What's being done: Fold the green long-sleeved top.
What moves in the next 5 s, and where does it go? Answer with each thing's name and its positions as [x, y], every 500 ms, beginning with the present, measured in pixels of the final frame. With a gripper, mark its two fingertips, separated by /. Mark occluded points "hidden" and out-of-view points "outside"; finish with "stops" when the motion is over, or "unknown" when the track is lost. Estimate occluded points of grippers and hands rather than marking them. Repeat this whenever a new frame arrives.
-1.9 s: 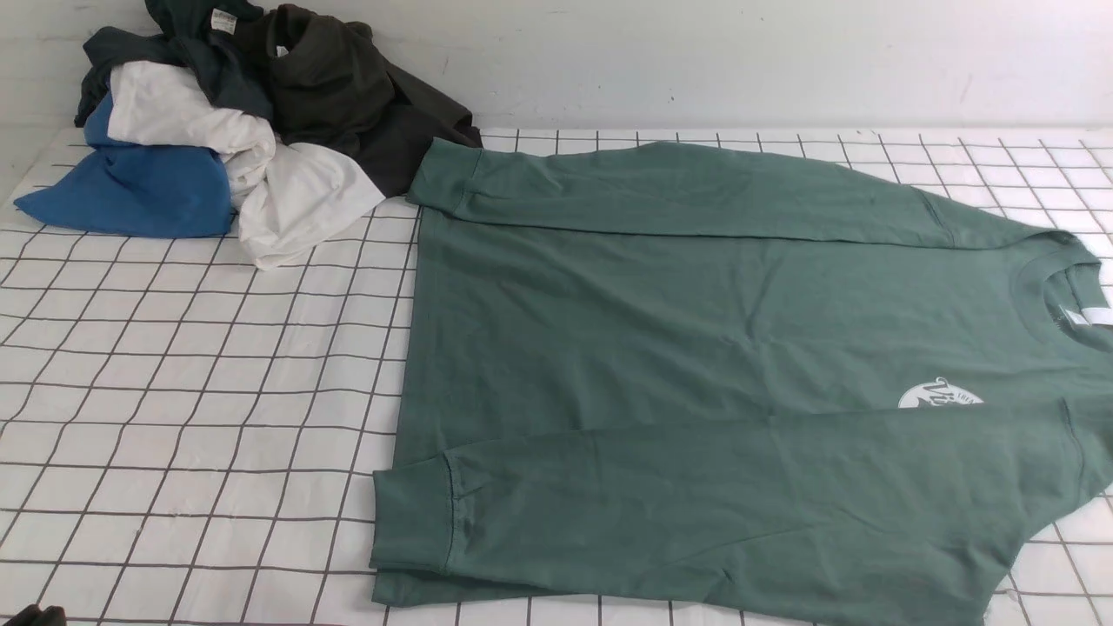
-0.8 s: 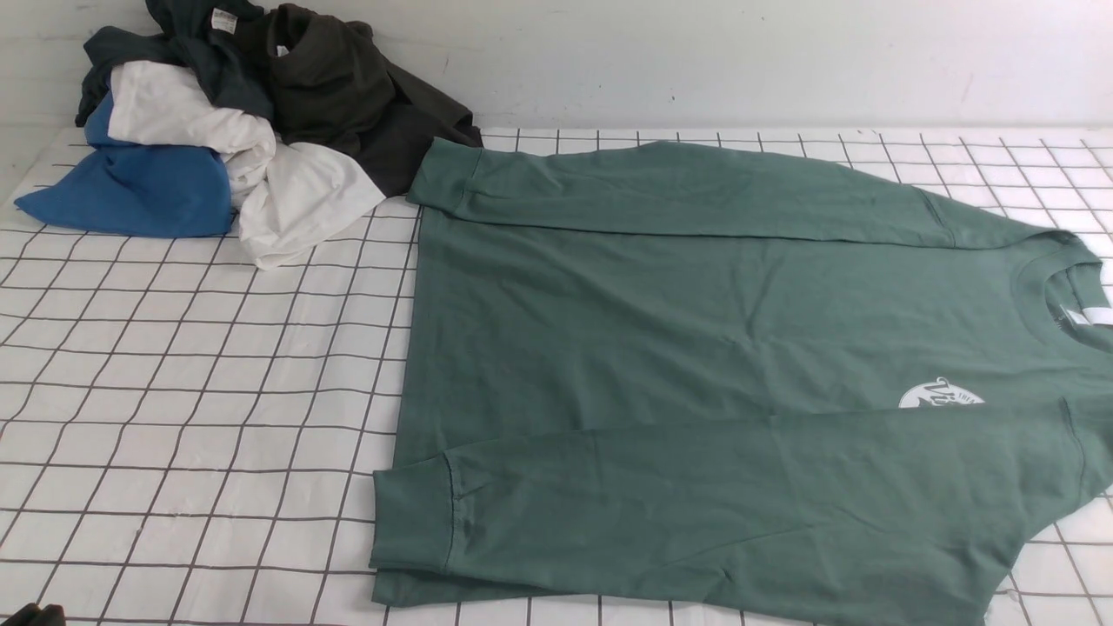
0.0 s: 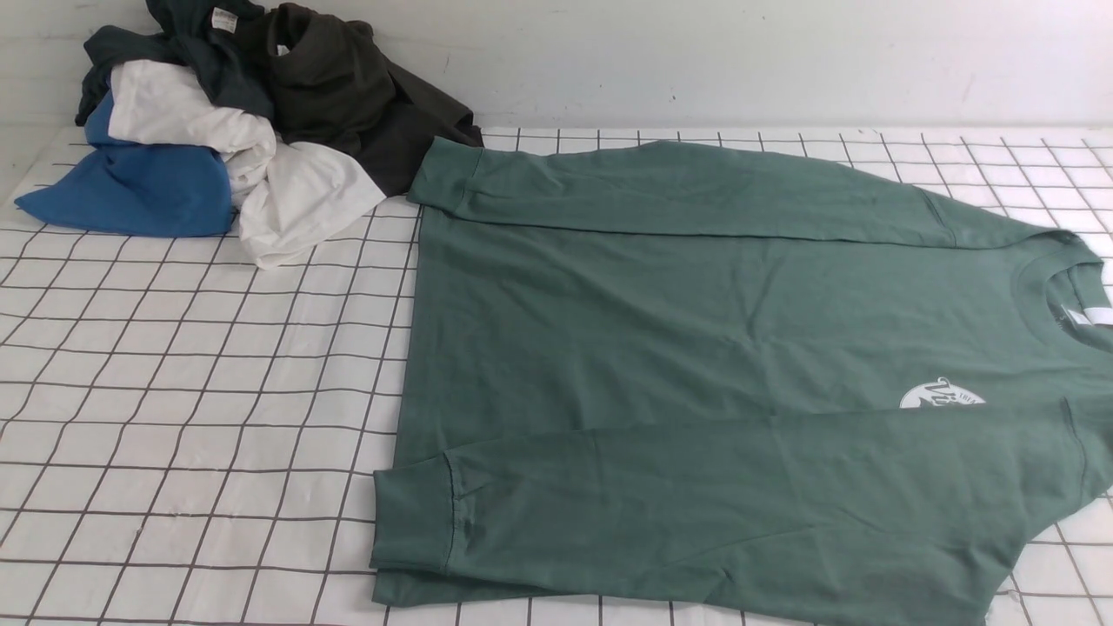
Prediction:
green long-sleeved top: [737, 386] [737, 386] [737, 386] [737, 386] [736, 383] [731, 378] stops
robot's left gripper: outside [70, 224]/[70, 224] [374, 495]/[389, 496] [389, 491]/[413, 493] [447, 290]/[447, 290] [456, 227]/[459, 228] [406, 143]/[450, 148] [394, 189]/[430, 184] [437, 162]/[438, 162] [435, 78]/[435, 78] [422, 333]/[422, 333]
robot's right gripper: outside outside [989, 520]/[989, 520] [924, 508]/[925, 508] [923, 504]/[924, 504] [924, 500]/[925, 500] [916, 489]/[917, 489] [899, 515]/[899, 514] [890, 513]/[890, 513] [889, 531]/[889, 531] [952, 470]/[952, 469]

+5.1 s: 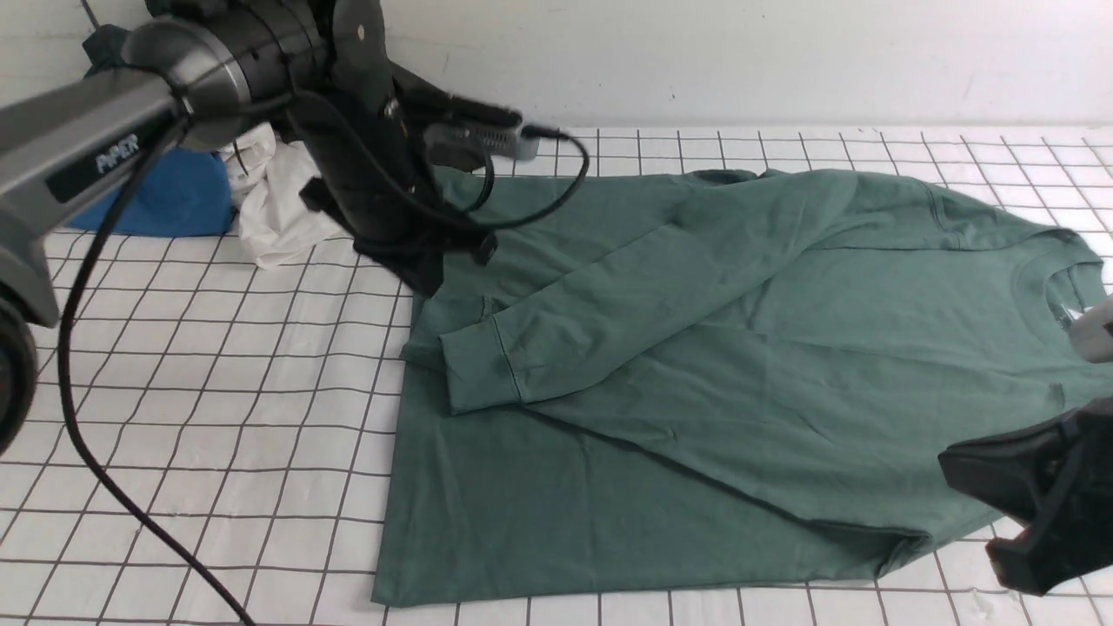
green long-sleeved top: [723, 379] [723, 379] [723, 379] [723, 378] [721, 377] [720, 384] [720, 384] [723, 380] [741, 358] [741, 358] [717, 301]
robot's left gripper: [435, 281]/[435, 281] [444, 267]/[462, 274] [449, 362]/[469, 369] [533, 170]/[535, 171] [457, 292]/[459, 292] [412, 356]/[443, 361] [428, 542]/[452, 582] [407, 573]/[409, 588] [359, 435]/[359, 436] [357, 442]/[357, 443] [362, 326]/[363, 327]
robot's right gripper: [953, 465]/[954, 464] [951, 451]/[951, 451] [949, 435]/[949, 435] [948, 435]/[949, 434] [948, 435]/[949, 435] [947, 435]/[948, 435] [947, 436]/[948, 436] [940, 454]/[941, 454] [1003, 575]/[1033, 541] [970, 520]/[985, 487] [1063, 347]/[1066, 343]

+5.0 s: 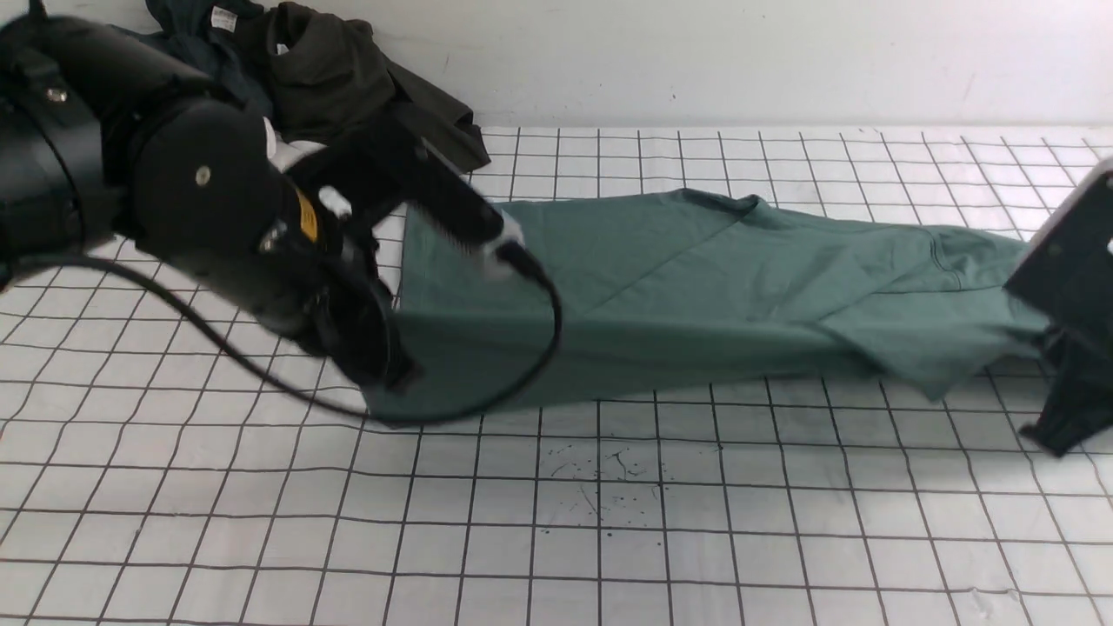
green long-sleeved top: [717, 301] [720, 260] [720, 283] [720, 283] [720, 280] [720, 280] [721, 280] [761, 278] [788, 279] [716, 288] [687, 292]
robot's left gripper: [362, 326]/[363, 327] [396, 155]/[399, 157] [415, 169]/[449, 178] [538, 307]/[538, 307] [514, 301]/[514, 301] [476, 110]/[476, 110] [306, 163]/[306, 163] [35, 575]/[35, 575] [133, 533]/[133, 533] [136, 538]/[136, 538] [143, 524]/[143, 524]
robot's right gripper: [1063, 347]/[1066, 343] [915, 190]/[923, 180] [874, 210]/[884, 205] [755, 204]/[755, 204] [844, 115]/[844, 115] outside [1053, 290]/[1100, 305] outside [746, 92]/[749, 91] [526, 233]/[558, 225] [551, 245]/[562, 241]

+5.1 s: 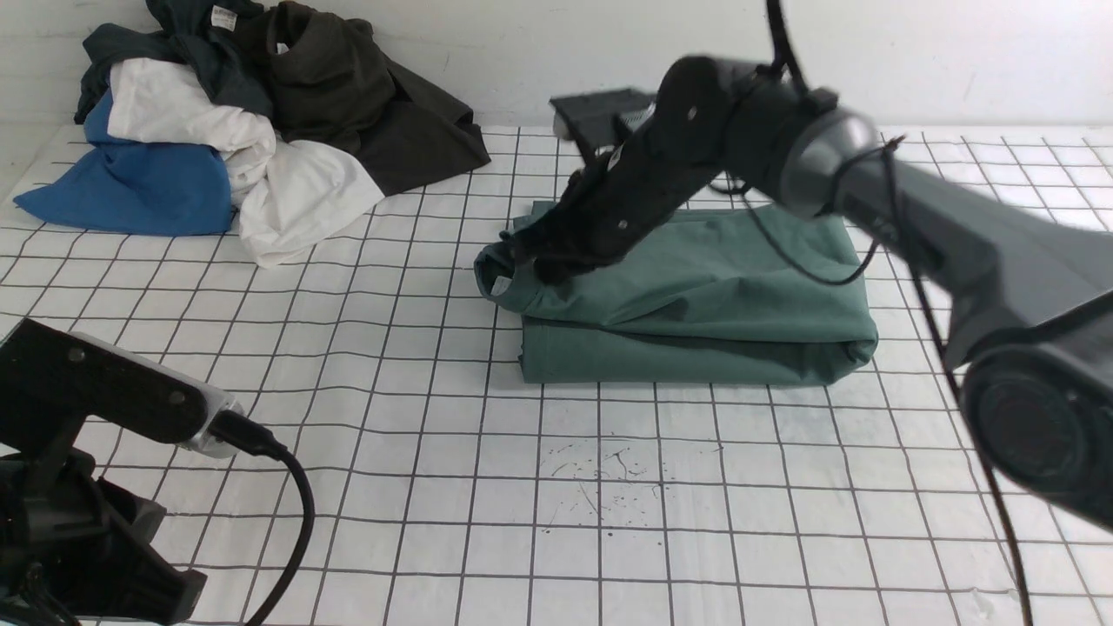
robot's left gripper: [145, 520]/[146, 520] [147, 516]/[147, 516] [142, 526]/[142, 526] [134, 515]/[134, 515] [10, 431]/[10, 431] [39, 498]/[39, 498] [41, 510]/[41, 510] stops
robot's right gripper: [534, 275]/[539, 273] [578, 160]/[578, 160] [793, 360]/[793, 360] [811, 183]/[811, 183] outside outside outside outside outside outside outside

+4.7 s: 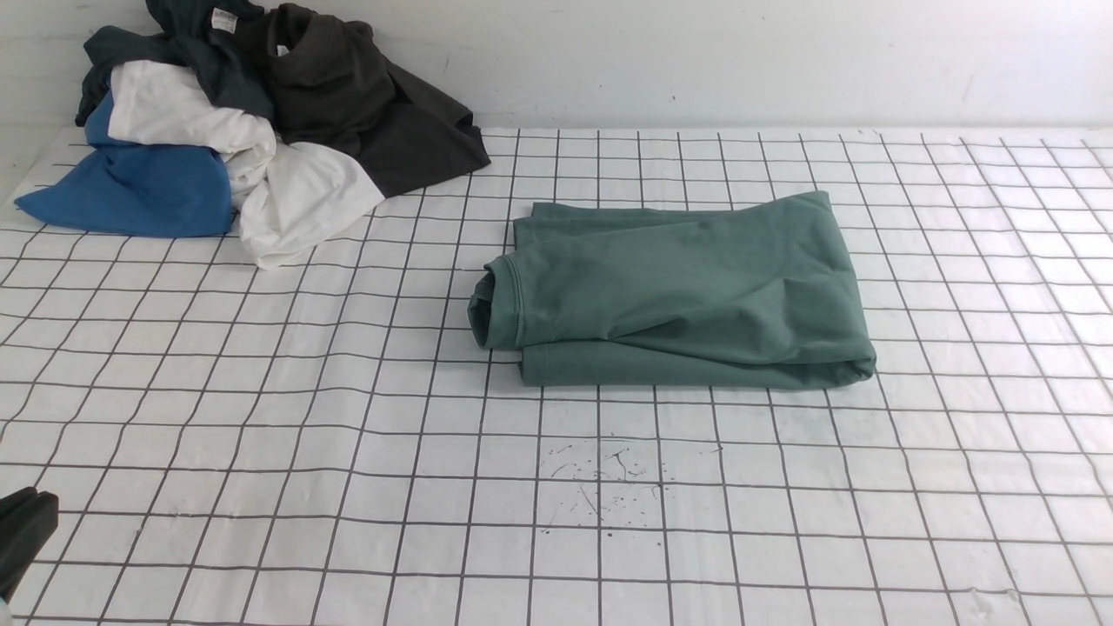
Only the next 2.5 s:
robot's left gripper: [41, 510]/[41, 510] [44, 515]/[44, 515] [37, 590]/[37, 590] outside stops

